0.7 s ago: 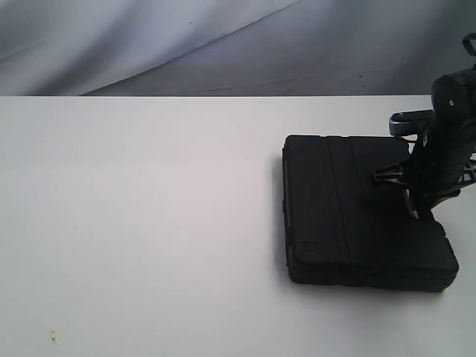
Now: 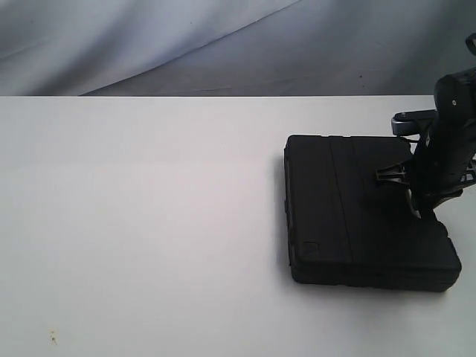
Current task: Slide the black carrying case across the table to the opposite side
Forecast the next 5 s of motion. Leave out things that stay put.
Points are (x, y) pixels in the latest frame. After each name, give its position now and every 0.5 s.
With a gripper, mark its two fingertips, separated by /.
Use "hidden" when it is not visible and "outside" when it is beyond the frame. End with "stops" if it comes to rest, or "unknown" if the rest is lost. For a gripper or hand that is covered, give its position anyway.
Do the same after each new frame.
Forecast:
robot's right gripper: (416, 207)/(428, 206) (419, 207)/(430, 206) (410, 207)/(440, 205) (410, 193)/(441, 192) (432, 132)/(457, 132) outside outside outside outside outside outside

